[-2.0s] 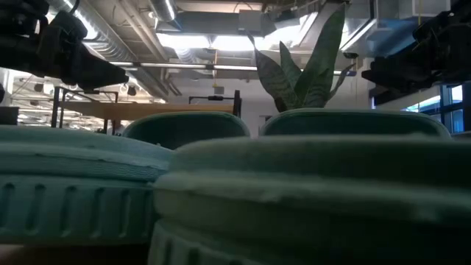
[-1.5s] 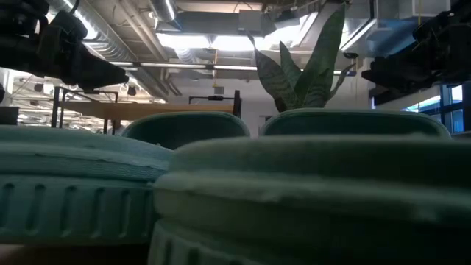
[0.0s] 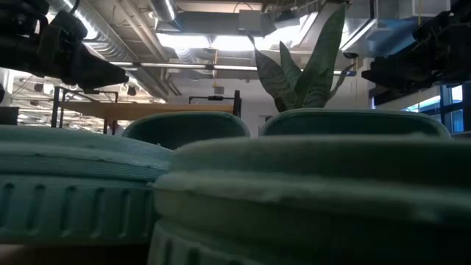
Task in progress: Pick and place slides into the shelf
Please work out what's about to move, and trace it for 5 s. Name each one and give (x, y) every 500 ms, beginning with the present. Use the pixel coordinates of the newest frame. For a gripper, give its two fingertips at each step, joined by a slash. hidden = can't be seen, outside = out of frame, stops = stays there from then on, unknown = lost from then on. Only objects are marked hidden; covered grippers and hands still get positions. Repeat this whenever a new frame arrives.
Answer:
robot's left gripper: (128, 79)/(125, 74) (128, 79)/(125, 74) (128, 79)/(125, 74) (128, 79)/(125, 74) (128, 79)/(125, 74) (127, 47)/(119, 38) outside (96, 23)/(82, 14) (35, 18)/(26, 7) (40, 8)/outside (31, 13)/outside

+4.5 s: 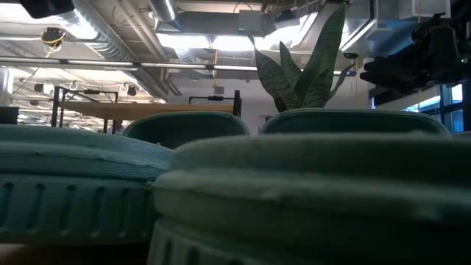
robot's left gripper: (40, 8)/outside (31, 13)/outside outside outside outside outside outside outside outside outside (90, 83)/(90, 83)

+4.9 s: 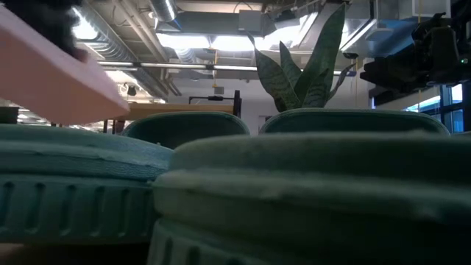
pink slide sandal: (50, 75) (82, 113) hidden hidden (24, 135) (7, 134) (20, 136) (33, 138) (46, 140) hidden hidden
robot's left gripper: (77, 76)/(77, 76) (111, 107)/(111, 107) (95, 133)/(95, 134) (83, 141)/(83, 141) (59, 136)/(59, 136) (70, 138)/(70, 138) (76, 137)/(74, 139) (82, 135)/(81, 135) (88, 134)/(88, 134) (89, 132)/(85, 138) (79, 136)/(70, 145)

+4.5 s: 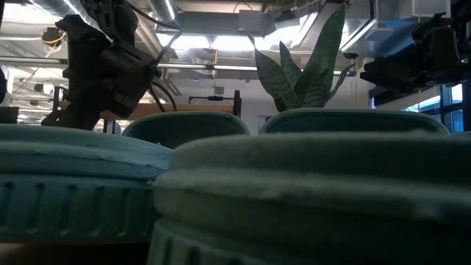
robot's left gripper: (89, 132)/(85, 138) (79, 136)/(70, 145) (82, 127)/(74, 134) (130, 132)/(128, 131) (76, 169)/(76, 172) (70, 165)/(71, 170) (75, 162)/(78, 167) (74, 159)/(77, 165) (74, 153)/(75, 160) (37, 119)/(30, 121) outside

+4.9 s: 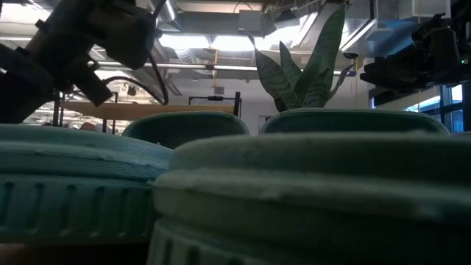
robot's left gripper: (3, 130)/outside outside outside (11, 163)/(10, 172) (29, 163)/(31, 172) (46, 158)/(49, 167) (66, 117)/(64, 125) (61, 91)/(52, 92) (1, 103)/outside outside outside

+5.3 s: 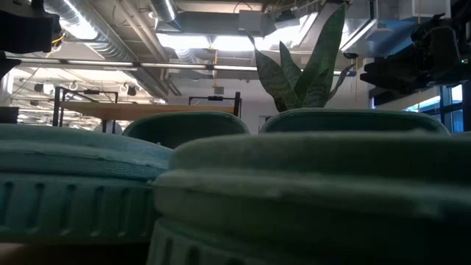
pink slide sandal: hidden (41, 93) (56, 104) (80, 123) (105, 141) hidden hidden hidden hidden hidden hidden
robot's left gripper: outside (24, 106)/(23, 106) (123, 96)/(123, 96) (148, 112)/(148, 112) (133, 133)/(133, 133) (132, 143)/(131, 143) (122, 142)/(122, 142) (123, 141)/(120, 143) (123, 141)/(113, 149) (120, 134)/(109, 140) (89, 131)/(73, 131)

